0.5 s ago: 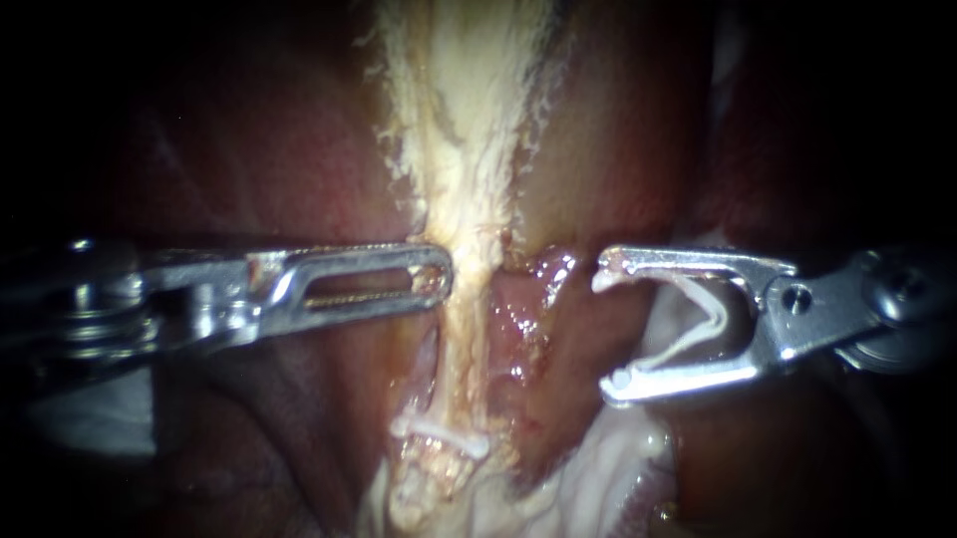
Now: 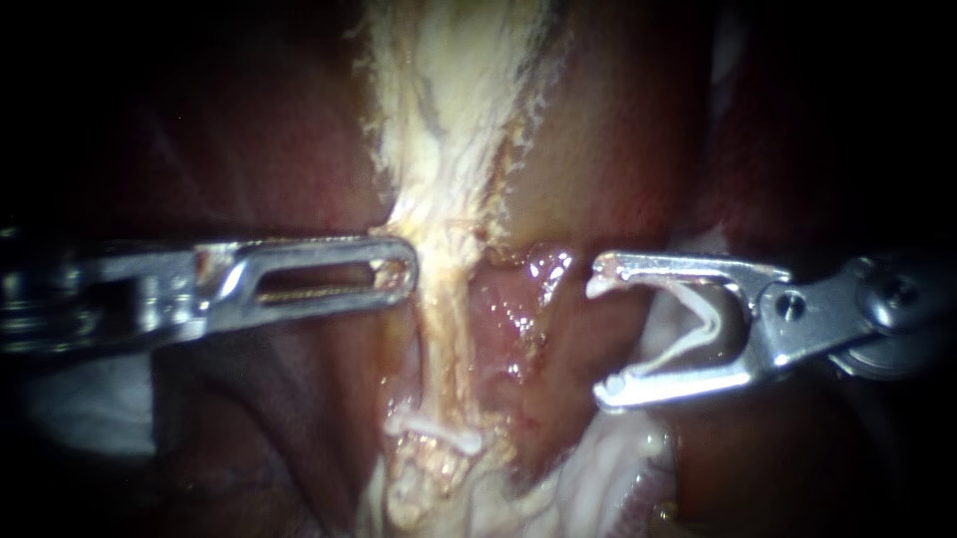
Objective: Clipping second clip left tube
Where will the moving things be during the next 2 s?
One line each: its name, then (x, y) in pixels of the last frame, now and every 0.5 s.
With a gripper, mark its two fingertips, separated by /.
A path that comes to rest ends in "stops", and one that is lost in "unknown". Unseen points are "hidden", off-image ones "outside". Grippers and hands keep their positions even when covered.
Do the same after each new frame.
white surgical clip: (661, 329) (554, 380) (474, 411) (429, 427) (402, 437)
closed white surgical clip: (434, 430) (416, 433) (404, 432) (399, 429) (394, 430)
pale gallbladder with tubes: (453, 184) (435, 184) (425, 184) stops
left gripper: (417, 267)/(410, 260) (385, 269)/(377, 260) (368, 274)/(359, 264) (368, 281)/(359, 270) (368, 283)/(360, 273)
right gripper: (597, 266)/(597, 395) (495, 323)/(497, 442) (430, 358)/(423, 470) (398, 377)/(379, 488) (371, 405)/(350, 472)

